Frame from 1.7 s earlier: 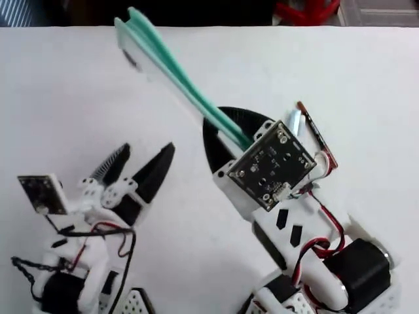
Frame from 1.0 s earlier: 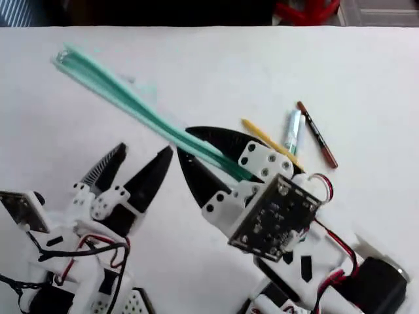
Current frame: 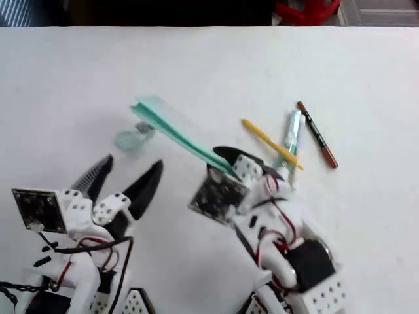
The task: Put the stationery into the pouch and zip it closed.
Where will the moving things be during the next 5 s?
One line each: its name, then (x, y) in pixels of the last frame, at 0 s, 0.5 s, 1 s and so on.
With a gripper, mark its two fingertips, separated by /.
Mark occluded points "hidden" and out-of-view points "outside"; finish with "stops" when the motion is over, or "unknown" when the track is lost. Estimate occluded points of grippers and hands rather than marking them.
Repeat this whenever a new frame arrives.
clear zipper pouch with mint trim: (194, 141) (187, 145) (180, 149) (176, 133) (158, 112) (164, 128) (158, 155) (153, 154) stops
left gripper: (111, 154)/(162, 160) (125, 151)/(171, 149) (139, 148)/(179, 139) (151, 130)/(162, 129) (144, 124)/(156, 121) (153, 135)/(164, 137) (141, 172)/(151, 177) (134, 171)/(144, 174) stops
right gripper: (207, 162)/(213, 148) (196, 171)/(201, 155) (185, 181)/(189, 162) (180, 184)/(189, 158) (195, 179)/(228, 138) (264, 127)/(314, 105) (263, 86)/(312, 84) (213, 105)/(253, 78) (194, 108)/(227, 75) (175, 106)/(203, 70) (158, 85)/(186, 59)

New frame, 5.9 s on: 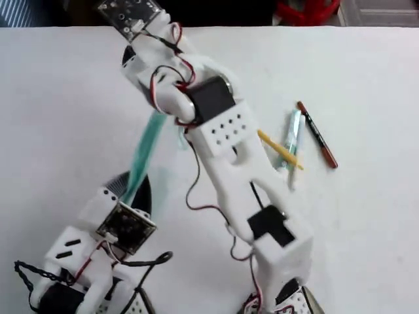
clear zipper pouch with mint trim: (154, 150) (162, 153) (158, 147) (143, 140) (162, 136) (191, 133) (193, 146) (189, 162) (182, 172) (181, 173) (188, 149)
left gripper: (136, 170)/(147, 173) (137, 165)/(149, 172) (132, 156)/(144, 162) (120, 153)/(131, 153) (141, 147)/(152, 148) (169, 141)/(181, 144) (171, 152)/(183, 156) (167, 169)/(178, 171) (162, 188)/(178, 195) (160, 189)/(174, 200) (166, 159)/(172, 170)
right gripper: (128, 48)/(155, 38) (170, 88)/(188, 79) (190, 103)/(203, 95) (220, 90)/(232, 85) (245, 105)/(260, 101) (267, 128)/(286, 124) (274, 129)/(299, 127) (278, 124)/(309, 125) stops

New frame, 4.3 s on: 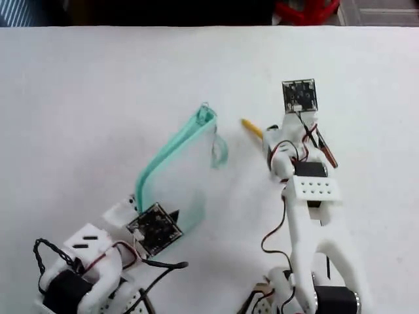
clear zipper pouch with mint trim: (177, 177) (187, 167) (191, 122) (191, 145) (189, 148) (189, 148) (187, 145) (183, 143) (189, 144) (197, 155) (205, 167)
left gripper: (159, 200)/(179, 210) (162, 173)/(167, 185) (173, 138)/(180, 148) (175, 162)/(182, 169) (170, 168)/(177, 176) (170, 168)/(177, 176) (169, 167)/(176, 175) (167, 167)/(175, 175) (168, 167)/(175, 176) (176, 176)/(181, 186) (183, 185)/(187, 195)
right gripper: (276, 126)/(310, 125) (276, 126)/(310, 125) (278, 125)/(311, 125) (275, 120)/(310, 121) (236, 132)/(280, 118) (226, 118)/(273, 104) (223, 109)/(269, 95) (209, 110)/(253, 94) (221, 97)/(229, 95) (233, 99)/(242, 96) (245, 100)/(256, 97)

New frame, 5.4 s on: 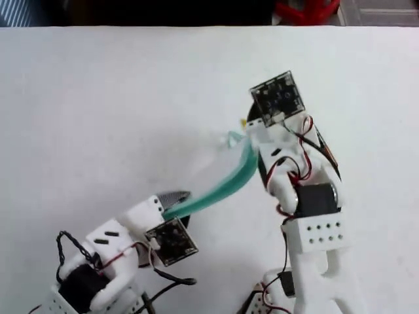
clear zipper pouch with mint trim: (211, 176) (199, 175) (187, 175) (180, 175) (174, 154) (187, 151) (190, 152) (190, 152) (193, 165) (200, 169) (197, 165)
left gripper: (190, 192)/(192, 203) (172, 184)/(187, 198) (173, 173)/(196, 193) (169, 171)/(182, 183) (151, 152)/(170, 151) (163, 147)/(184, 143) (168, 148)/(188, 144) (168, 148)/(188, 145) (174, 163)/(195, 162) (182, 166)/(200, 167) (175, 164)/(196, 165)
right gripper: (255, 101)/(266, 98) (240, 145)/(249, 139) (206, 156)/(215, 148) (195, 155)/(205, 148) (246, 130)/(278, 118) (259, 130)/(295, 118) (239, 127)/(272, 111) (228, 117)/(261, 101) (225, 118)/(257, 101) (223, 142)/(257, 124) (232, 143)/(267, 127)

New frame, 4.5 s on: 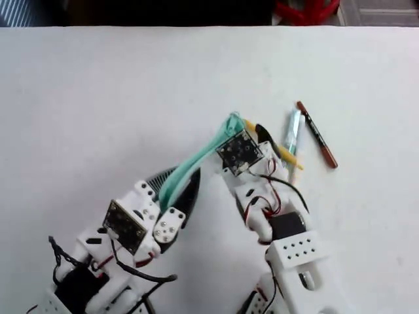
clear zipper pouch with mint trim: (200, 169) (197, 165) (197, 165) (196, 164) (195, 164) (195, 163) (196, 163) (197, 162) (192, 156) (188, 152) (185, 147)
left gripper: (182, 166)/(200, 167) (175, 164)/(196, 165) (175, 164)/(196, 165) (174, 164)/(195, 164) (173, 163)/(194, 163) (173, 163)/(194, 163) (173, 163)/(194, 163) (174, 163)/(195, 163) (168, 158)/(189, 156) (166, 151)/(186, 149) (165, 146)/(183, 144)
right gripper: (223, 142)/(257, 124) (232, 143)/(267, 127) (233, 150)/(266, 133) (240, 148)/(272, 137) (232, 145)/(264, 133) (228, 146)/(258, 133) (233, 134)/(257, 119) (253, 117)/(263, 111) (283, 86)/(291, 85) (239, 96)/(248, 90) (176, 113)/(185, 104)

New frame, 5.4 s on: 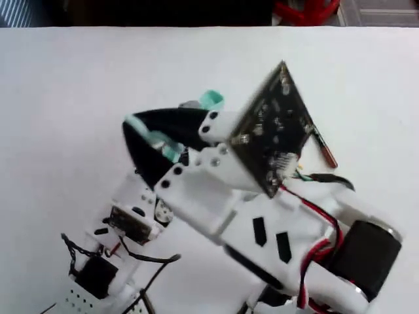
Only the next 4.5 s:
clear zipper pouch with mint trim: (183, 142) (199, 123) (185, 122) (176, 121) (175, 122) (168, 119) (170, 128) (185, 175) (192, 213) (177, 196)
left gripper: (163, 145)/(181, 143) (172, 144)/(189, 149) (160, 142)/(176, 146) (153, 142)/(169, 144) (151, 141)/(167, 144) (145, 139)/(162, 144) (148, 149)/(163, 155) (165, 192)/(169, 207) (174, 228)/(168, 252) (163, 218)/(158, 245)
right gripper: (123, 122)/(132, 114) (51, 241)/(58, 230) (121, 146)/(128, 138) (162, 107)/(173, 96) (170, 150)/(195, 125) (188, 197)/(224, 158) (206, 216)/(238, 167) (227, 201)/(261, 147) (241, 195)/(273, 135) (228, 218)/(239, 154)

